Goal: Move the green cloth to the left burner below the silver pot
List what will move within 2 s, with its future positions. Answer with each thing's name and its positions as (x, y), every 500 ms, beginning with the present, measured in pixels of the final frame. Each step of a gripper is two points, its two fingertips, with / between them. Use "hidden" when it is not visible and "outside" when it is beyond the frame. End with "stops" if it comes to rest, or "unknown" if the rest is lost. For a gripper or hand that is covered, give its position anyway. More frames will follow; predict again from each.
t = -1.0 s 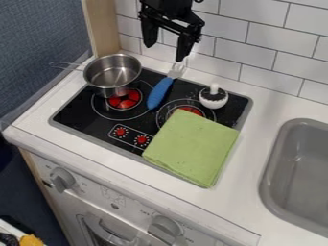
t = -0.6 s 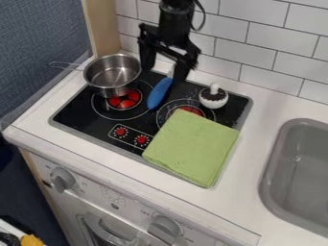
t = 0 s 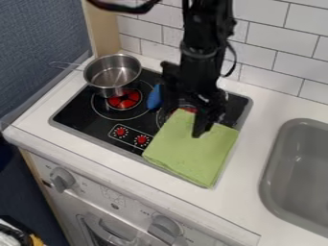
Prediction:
green cloth: (191, 147) (188, 147) (175, 141) (143, 132) (108, 122)
robot gripper: (166, 118)/(196, 137) (171, 134)/(199, 154) (156, 128)/(183, 147) (124, 120)/(151, 137) (89, 108)/(117, 124)

